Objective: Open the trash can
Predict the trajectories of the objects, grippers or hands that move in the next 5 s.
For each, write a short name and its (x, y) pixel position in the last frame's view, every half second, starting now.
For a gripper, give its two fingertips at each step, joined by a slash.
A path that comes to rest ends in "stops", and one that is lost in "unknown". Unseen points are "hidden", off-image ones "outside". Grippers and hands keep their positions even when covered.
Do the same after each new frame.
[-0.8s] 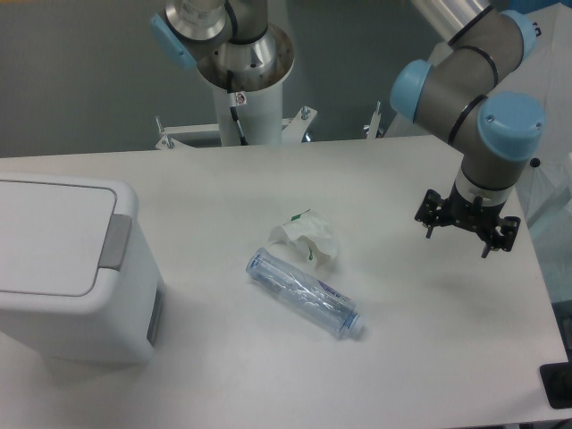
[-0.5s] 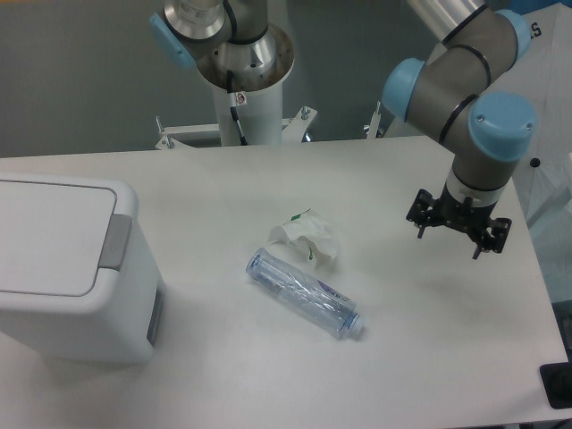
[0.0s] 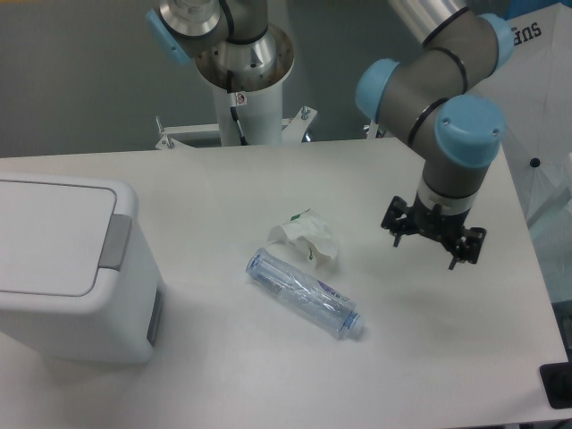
gripper: (456, 264)/(403, 244) (418, 274)/(364, 255) (376, 276)/(317, 267) (307, 274)/(246, 264) (246, 272)/(181, 254) (208, 273)/(142, 252) (197, 268)/(133, 247) (190, 269)/(126, 248) (194, 270)/(130, 249) (194, 270)/(130, 249) (262, 265)/(195, 252)

